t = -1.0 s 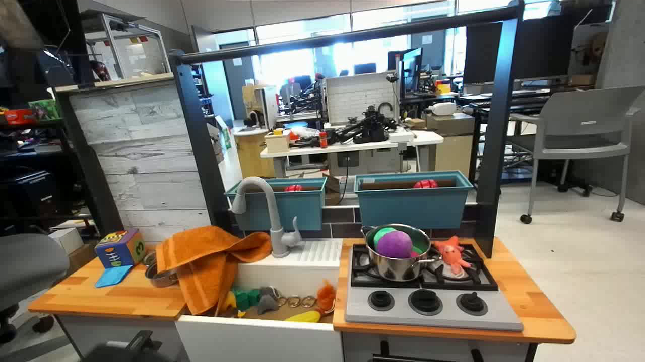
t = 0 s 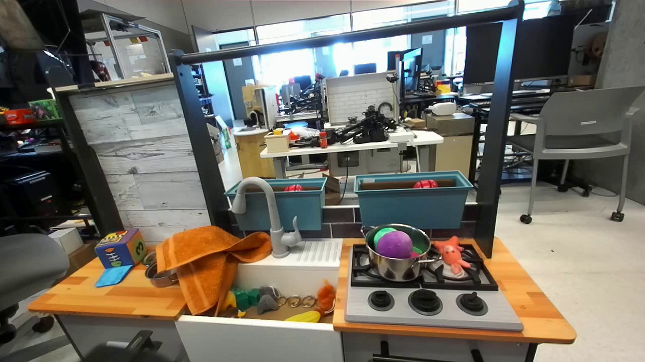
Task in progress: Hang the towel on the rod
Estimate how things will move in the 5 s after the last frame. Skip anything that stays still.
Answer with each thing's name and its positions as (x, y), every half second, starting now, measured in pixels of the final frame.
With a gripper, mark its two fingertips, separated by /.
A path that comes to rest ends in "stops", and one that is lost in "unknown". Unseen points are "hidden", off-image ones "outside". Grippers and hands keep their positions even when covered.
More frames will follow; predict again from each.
orange towel: (208, 263) (208, 263) (208, 263) (208, 263) (208, 263) (208, 263) (208, 263) (208, 263) (212, 255) (223, 219) (217, 159)
gripper: outside/(33, 44) (147, 79)/(82, 109) (174, 157)/(124, 166) (177, 210)/(139, 211) (194, 235)/(165, 234) (204, 242)/(182, 241) (196, 248)/(188, 247) (193, 249)/(193, 249) (199, 238)/(198, 238) (216, 179)/(216, 178) (207, 129)/(207, 128)

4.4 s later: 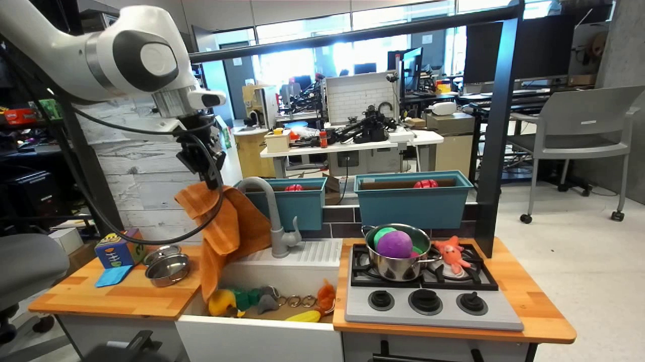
orange towel: (224, 231) (218, 171) (213, 111) (216, 59) (233, 25) (248, 12) (257, 42) (268, 73) (278, 102) (269, 84) (267, 77)
gripper: (215, 190)/(214, 189) (210, 139)/(210, 139) (197, 76)/(196, 76) outside outside outside outside (257, 25)/(257, 24) (263, 51)/(263, 50) (253, 26)/(252, 26) (235, 30)/(235, 29)

